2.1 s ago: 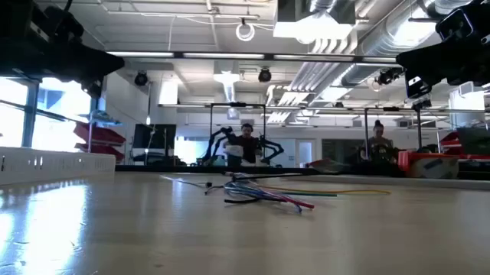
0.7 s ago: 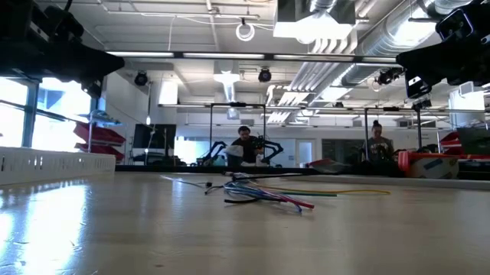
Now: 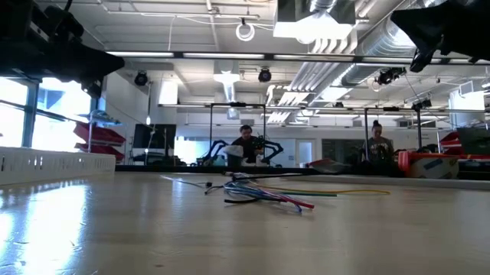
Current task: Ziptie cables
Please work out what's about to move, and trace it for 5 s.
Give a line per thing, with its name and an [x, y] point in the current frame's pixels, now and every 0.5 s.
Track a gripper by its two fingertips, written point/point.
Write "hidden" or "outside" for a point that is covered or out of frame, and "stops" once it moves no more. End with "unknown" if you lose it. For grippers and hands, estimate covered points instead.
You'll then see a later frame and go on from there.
black zip tie: [268, 176] [268, 176] [268, 176] [268, 176] [277, 160] [166, 90] [112, 111] [87, 152] [80, 183] stops
robot's left gripper: [124, 61]/[124, 61] [130, 56]/[130, 56] [131, 55]/[131, 55] [131, 68]/[131, 68] [130, 68]/[130, 68] [127, 39]/[127, 39] [127, 38]/[127, 38] [128, 41]/[128, 41] [128, 49]/[128, 49] [129, 55]/[129, 55] [129, 56]/[129, 56]
robot's right gripper: [392, 13]/[392, 13] [357, 55]/[357, 55] [275, 110]/[275, 112] [270, 179]/[267, 177] [263, 163]/[263, 163] [148, 84]/[148, 84] [98, 94]/[98, 94] [87, 141]/[87, 135] [120, 128]/[117, 108] [202, 110]/[208, 110] [226, 156]/[237, 154]

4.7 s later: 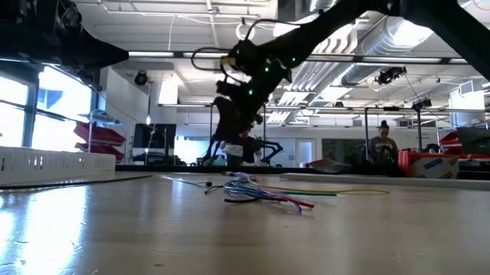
bundle of multicoloured wires: [269, 191] [269, 191] [269, 191] [269, 194] [268, 198] [268, 201] [266, 201] [265, 201] [262, 197] [249, 176] [245, 130]
robot's left gripper: [129, 55]/[129, 55] [130, 56]/[130, 56] [130, 56]/[130, 56] [130, 57]/[130, 57] [129, 59]/[129, 59] [129, 60]/[129, 60] [129, 59]/[129, 59] [129, 59]/[129, 59] [129, 57]/[129, 57] [136, 39]/[136, 39] outside
robot's right gripper: [214, 137]/[223, 137] [231, 160]/[241, 159] [238, 167]/[248, 166] [242, 177]/[253, 176] [253, 180]/[254, 180] [253, 172]/[257, 172] [191, 171]/[199, 169] [199, 178]/[203, 178] [200, 189]/[200, 189] [192, 54]/[192, 54] outside

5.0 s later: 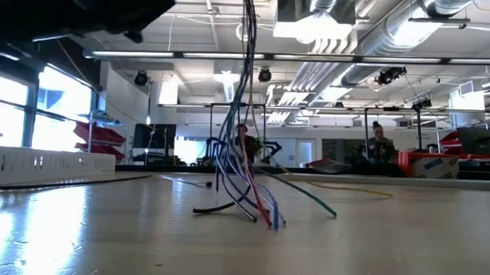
bundle of multicoloured wires: [245, 130] [251, 130] [247, 103] [185, 55] [185, 108] [193, 159] [194, 186] stops
black zip tie: [187, 182] [187, 182] [187, 182] [187, 182] [187, 182] [187, 182] [187, 182] [187, 182] [187, 182] [200, 170] [222, 151]
robot's left gripper: outside outside [282, 56]/[296, 55] [227, 75]/[227, 75] [103, 116]/[103, 116] [109, 210]/[109, 210] [123, 188]/[122, 189] [115, 99]/[101, 96] [96, 97]/[86, 96] [108, 91]/[101, 88] [122, 84]/[117, 82]
robot's right gripper: outside outside outside outside [326, 7]/[326, 7] [349, 108]/[351, 109] [421, 147]/[440, 145] [299, 121]/[312, 125] [216, 158]/[231, 161] [192, 195]/[205, 193] [249, 176]/[249, 176]

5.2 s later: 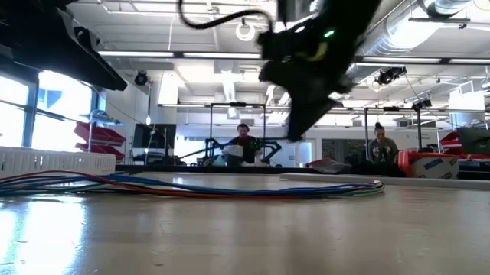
bundle of multicoloured wires: [191, 189] [191, 189] [191, 189] [191, 189] [195, 174] [195, 162] [196, 160] [192, 182] [182, 187] stops
black zip tie: [231, 144] [358, 99] [390, 66] hidden [410, 153] [398, 147] [391, 146] [367, 167] [336, 184] [341, 198] [342, 201]
robot's left gripper: [127, 84]/[121, 83] [168, 112]/[157, 113] [212, 174]/[188, 185] [214, 203]/[205, 209] [233, 185]/[233, 185] [254, 155]/[254, 155] [253, 155]/[253, 155] [247, 167]/[245, 167] [249, 162]/[248, 166] [250, 163]/[247, 166] [260, 156]/[256, 159]
robot's right gripper: [292, 138]/[292, 138] [477, 63]/[477, 63] outside outside outside outside outside outside [371, 155]/[371, 155] [364, 126]/[354, 119] [471, 214]/[418, 179]

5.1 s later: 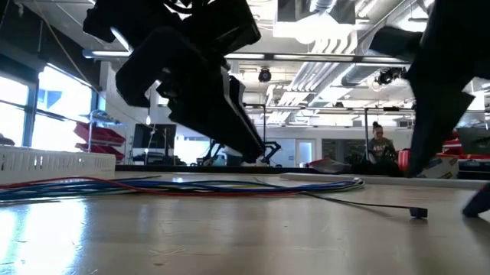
black zip tie: [342, 201] [342, 201] [337, 202] [330, 202] [327, 202] [316, 204] [310, 202] [309, 183] [310, 160] [310, 142] [308, 146]
robot's left gripper: [265, 151]/[262, 153] [263, 154]/[262, 155] [258, 159]/[259, 162] [260, 153]/[262, 154] [264, 148]/[266, 149] [268, 144]/[271, 144] [270, 142]/[273, 141] [278, 133]/[279, 132] [310, 123]/[314, 124] [320, 106]/[323, 105] [320, 110]/[320, 110]
robot's right gripper: [455, 217]/[408, 184] [448, 240]/[394, 214] [362, 208]/[324, 179] [358, 192]/[313, 163] [355, 217]/[327, 201] [341, 237]/[321, 228] [316, 239]/[316, 239] [297, 133]/[297, 133] [311, 73]/[311, 73] [311, 76]/[311, 76] [317, 95]/[312, 97]

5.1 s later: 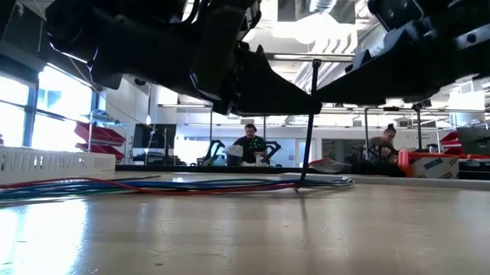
black zip tie: [308, 147] [307, 152] [304, 159] [302, 161] [301, 161] [303, 161] [306, 161] [307, 156] [307, 149] stops
robot's left gripper: [320, 109]/[320, 109] [318, 114]/[318, 114] [316, 118]/[316, 118] [312, 128]/[312, 128] [311, 128]/[311, 128] [311, 129]/[311, 129] [310, 127]/[310, 127] [310, 124]/[310, 124] [309, 123]/[309, 123] [310, 124]/[310, 124] [310, 126]/[310, 126]
robot's right gripper: [325, 91]/[316, 95] [308, 24]/[308, 25] [285, 50]/[285, 50] [298, 154]/[302, 159] [279, 177]/[287, 182] [281, 180]/[285, 183] [280, 175]/[280, 175] [284, 147]/[284, 147] [292, 125]/[292, 125] [287, 127]/[287, 127] [291, 119]/[291, 119]

